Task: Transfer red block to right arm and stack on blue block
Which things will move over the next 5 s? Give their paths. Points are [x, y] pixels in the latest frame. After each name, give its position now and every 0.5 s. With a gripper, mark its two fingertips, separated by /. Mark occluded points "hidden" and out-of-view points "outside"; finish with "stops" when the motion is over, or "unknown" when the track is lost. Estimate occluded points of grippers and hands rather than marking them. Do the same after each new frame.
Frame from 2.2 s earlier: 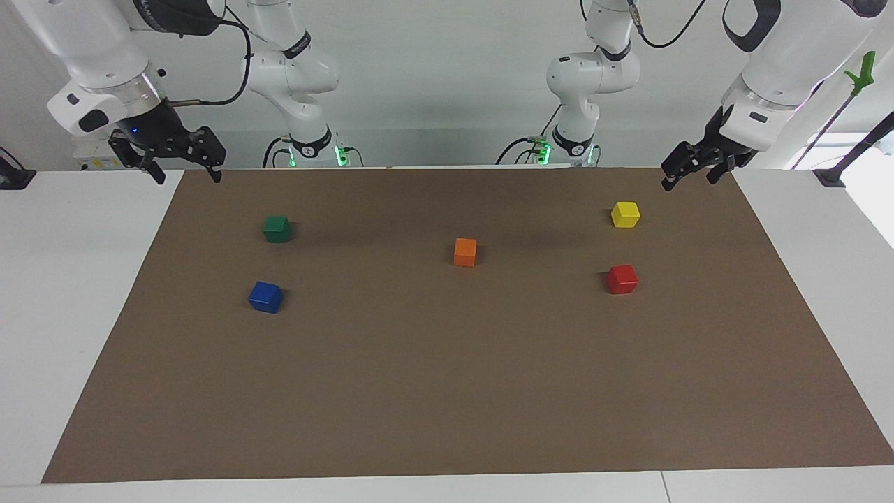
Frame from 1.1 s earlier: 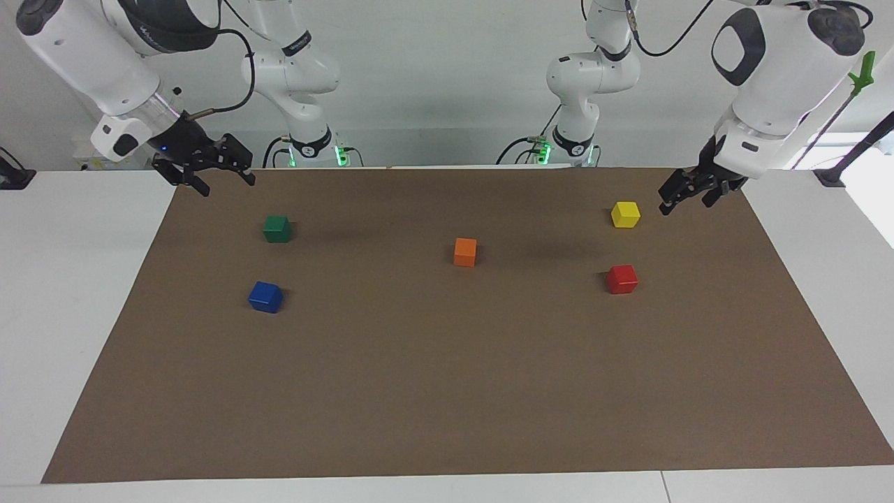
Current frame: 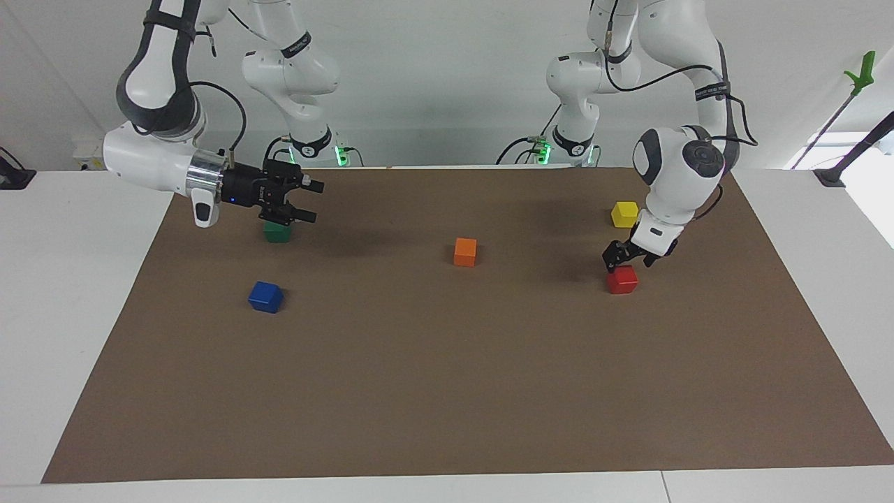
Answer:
red block: [623, 279] [623, 279] [624, 279] [618, 248] [567, 190] [502, 156] [483, 156] [472, 154] stops
robot's left gripper: [613, 269]/[647, 263] [610, 276]/[644, 270] [613, 279]/[632, 276] [608, 255]/[627, 248] [551, 182]/[564, 170] [486, 159]/[490, 142] [480, 170]/[476, 151] [465, 166]/[462, 148] stops
robot's right gripper: [318, 217]/[325, 189] [374, 194]/[365, 163] [401, 183]/[376, 157] [431, 183]/[402, 162] [451, 186]/[421, 168] [471, 185]/[441, 167] [481, 178]/[450, 160] [491, 171]/[459, 152] [496, 169]/[466, 150] [495, 168]/[468, 151] [490, 162]/[471, 152]

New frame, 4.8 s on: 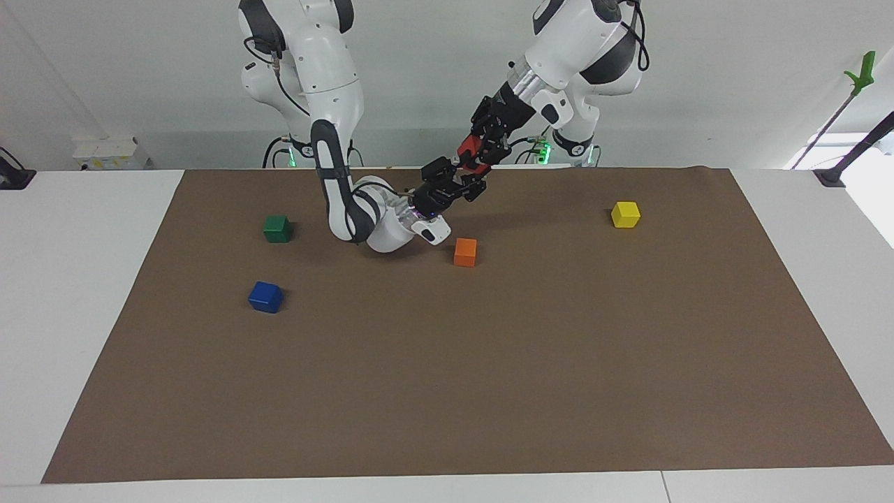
red block: [472, 154] [472, 151] [471, 156] [457, 167] [442, 184] [434, 192] [418, 201] [361, 226] [311, 245] [274, 265] [260, 280]
robot's left gripper: [470, 168]/[465, 149] [471, 167]/[464, 141] [483, 168]/[474, 135] [538, 177]/[533, 146] [615, 191]/[627, 167] [656, 184]/[689, 168] [672, 208]/[710, 193] [657, 211]/[697, 197] [657, 204]/[698, 192] [654, 200]/[698, 195] [660, 197]/[705, 192]
robot's right gripper: [490, 163]/[471, 153] [491, 160]/[473, 150] [487, 162]/[470, 152] [471, 179]/[458, 166] [453, 197]/[447, 184] [440, 207]/[445, 193] [413, 217]/[428, 207] [354, 240]/[377, 235] [296, 252]/[322, 253] [254, 270]/[282, 271] [247, 287]/[273, 289]

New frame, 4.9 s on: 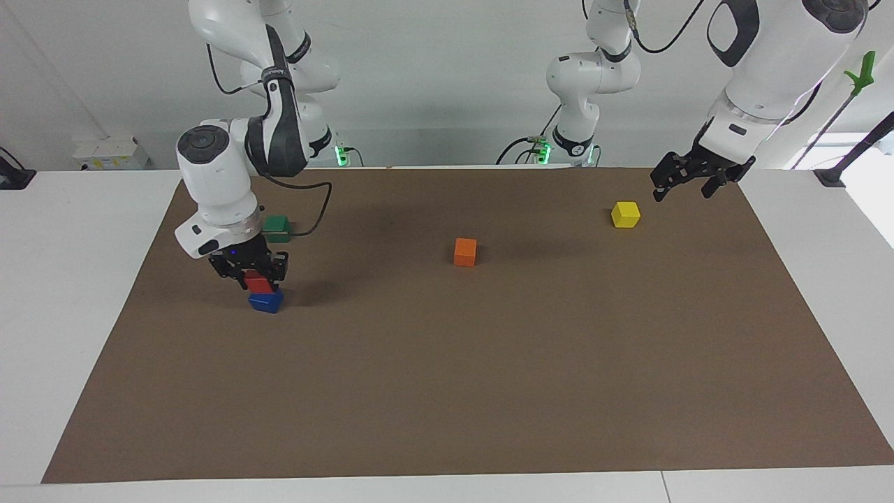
robot's right gripper: [247, 286]/[273, 288] [241, 293]/[267, 295] [245, 297]/[270, 299] [242, 297]/[267, 299] [244, 297]/[268, 300] [243, 297]/[274, 301] [233, 292]/[273, 298] [204, 272]/[251, 275] [193, 211]/[243, 213] [175, 183]/[228, 182] [169, 177]/[223, 176]

